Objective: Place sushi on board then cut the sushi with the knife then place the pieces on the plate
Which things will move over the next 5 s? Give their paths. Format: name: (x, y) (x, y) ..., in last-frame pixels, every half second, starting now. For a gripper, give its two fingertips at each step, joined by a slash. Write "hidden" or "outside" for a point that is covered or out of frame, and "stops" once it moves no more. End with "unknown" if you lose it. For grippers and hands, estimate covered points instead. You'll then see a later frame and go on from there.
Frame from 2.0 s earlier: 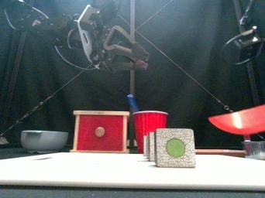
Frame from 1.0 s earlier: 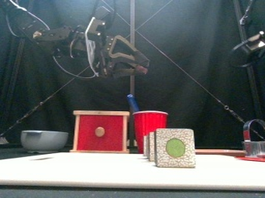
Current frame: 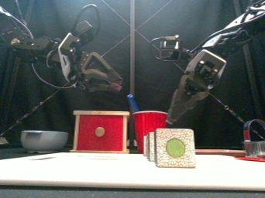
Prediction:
sushi piece with red centre: (154, 146) (154, 146) (152, 146) (180, 122) hidden hidden hidden hidden hidden hidden hidden
sushi piece with green centre: (159, 146) (159, 146) (159, 146) (159, 146) (159, 146) (159, 146) (159, 146) hidden hidden hidden (189, 118)
robot's left gripper: (113, 84)/(112, 72) (110, 88)/(109, 77) (108, 91)/(107, 80) (108, 91)/(107, 80) (108, 91)/(107, 81) (109, 91)/(108, 82) (109, 92)/(108, 82) stops
robot's right gripper: (175, 106)/(171, 113) (159, 122)/(158, 125) (155, 133)/(156, 134) (176, 107)/(179, 109) (182, 130)/(188, 131) (182, 136)/(191, 137) (173, 104)/(177, 109) (170, 105)/(168, 112) (164, 121)/(162, 126) (163, 133)/(163, 134) (188, 112)/(191, 114)

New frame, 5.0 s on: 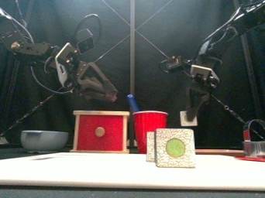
sushi piece with green centre: (189, 118) (197, 136) (199, 146) stops
sushi piece with red centre: (161, 147) (161, 147) (161, 147) (161, 147) (161, 147) (163, 145) (171, 136) (192, 125) (213, 132) (223, 146) (223, 146)
robot's right gripper: (188, 112)/(191, 114) (196, 130)/(201, 130) (197, 141)/(205, 140) (183, 109)/(187, 113) (174, 100)/(169, 109) (168, 110)/(162, 118) (168, 128)/(165, 131) (198, 113)/(199, 114) (211, 125)/(215, 125) (217, 135)/(224, 136) (194, 98)/(192, 105)

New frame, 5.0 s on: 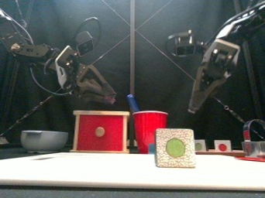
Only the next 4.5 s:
sushi piece with green centre: (175, 148) (175, 148) (175, 148) (175, 148) (175, 148) (176, 147) (190, 138) (205, 129) (214, 138) (215, 145)
robot's left gripper: (107, 95)/(107, 86) (106, 98)/(105, 89) (105, 98)/(105, 90) stops
robot's right gripper: (194, 98)/(192, 105) (189, 91)/(180, 106) (175, 100)/(167, 115) (171, 97)/(164, 112) (169, 94)/(162, 108) (176, 120)/(169, 127) (194, 104)/(194, 108) (207, 117)/(212, 117) (213, 135)/(219, 135) (213, 138)/(222, 138)

